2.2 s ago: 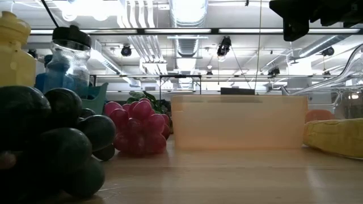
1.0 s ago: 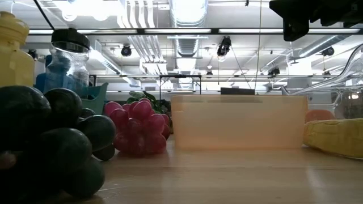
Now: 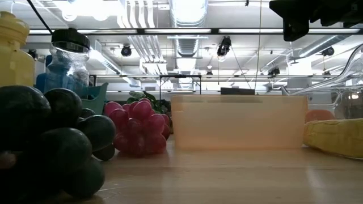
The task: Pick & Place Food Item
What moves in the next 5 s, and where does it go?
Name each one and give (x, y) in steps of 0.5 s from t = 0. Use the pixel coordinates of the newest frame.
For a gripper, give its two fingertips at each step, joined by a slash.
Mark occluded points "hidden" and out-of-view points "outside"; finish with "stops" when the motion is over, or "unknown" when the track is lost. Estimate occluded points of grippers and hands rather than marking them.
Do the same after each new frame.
clear bottle with black cap: (67, 82) (67, 82) (67, 82) (67, 82) (67, 82) (67, 82) (67, 82) (67, 82) (67, 82) (68, 82) (74, 83)
robot's left gripper: outside outside outside outside outside outside outside outside (68, 10)/outside (67, 45)/(74, 31) (67, 60)/(72, 54)

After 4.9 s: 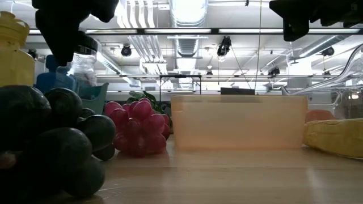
teal plastic basket: (37, 107) (37, 107) (37, 107) (37, 107) (37, 107) (37, 107) (37, 107) (40, 106) (44, 105) (53, 104) (63, 102)
yellow bottle: (8, 77) (8, 77) (8, 77) (8, 77) (8, 77) (7, 77) (6, 76) (6, 75) (10, 74) (20, 73) (32, 71)
blue bottle: (55, 95) (55, 95) (55, 95) (55, 95) (55, 95) (53, 96) (50, 96) (50, 96) (57, 95) (69, 94) (83, 92)
clear bottle with black cap: (74, 83) (74, 83) (74, 83) (74, 83) (74, 83) (75, 83) (75, 83) (77, 83) (83, 82) (95, 81) (108, 80)
robot's left gripper: (67, 60)/(72, 55) (65, 52)/(72, 46) (60, 20)/(74, 12) (52, 45)/(64, 45) (65, 65)/(75, 73) (65, 73)/(77, 84) (53, 91)/(65, 102) (57, 97)/(69, 108) (67, 94)/(80, 102) (79, 95)/(95, 99) (97, 94)/(115, 94)

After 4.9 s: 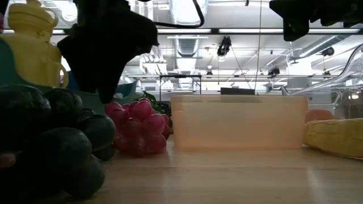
yellow bottle: (31, 71) (36, 70) stops
blue bottle: (81, 92) (89, 91) stops
clear bottle with black cap: (106, 80) (115, 79) stops
robot's left gripper: (95, 94)/(112, 94) (93, 87)/(110, 85) (92, 28)/(109, 12) outside outside outside outside outside outside outside outside

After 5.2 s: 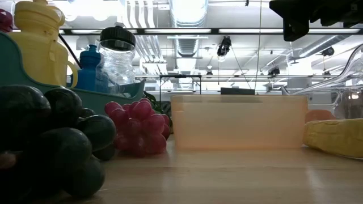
orange bread roll: hidden hidden hidden hidden (197, 16) (210, 39) (227, 29) (251, 3) (246, 9) (229, 29) (230, 59)
robot's left gripper: outside outside outside outside (202, 21)/(211, 10) (208, 52)/(219, 44) (236, 3)/outside (257, 6)/outside (247, 7)/outside (228, 34)/(240, 23) (229, 61)/(242, 54)
robot's right gripper: outside/(270, 5) outside/(270, 5) outside/(270, 5) outside/(270, 5) outside/(270, 5) outside/(270, 5) outside/(270, 5) outside/(270, 9) (294, 45)/(278, 51) (297, 55)/(280, 59) (297, 55)/(280, 59)

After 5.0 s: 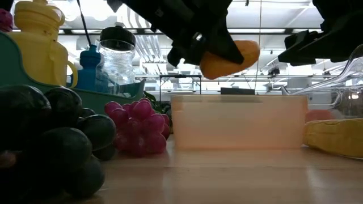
orange bread roll: (230, 59) (222, 75) (217, 82) (218, 92) (227, 132) (242, 132) (245, 132) stops
robot's left gripper: (229, 61)/(242, 54) (221, 76)/(233, 71) (216, 87)/(228, 84) (217, 91)/(231, 87) (215, 93)/(233, 87) (230, 33)/(247, 13) outside outside outside outside outside

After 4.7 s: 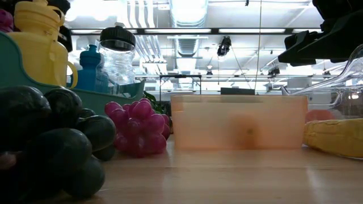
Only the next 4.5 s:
robot's left gripper: outside (71, 2)/outside (72, 21)/(70, 20) (72, 29)/(70, 27) stops
robot's right gripper: (297, 55)/(280, 59) (297, 55)/(280, 59) (297, 55)/(280, 59) (277, 63)/(267, 60) (279, 54)/(269, 59) (287, 39)/(282, 61) outside outside outside (158, 34)/(132, 34)

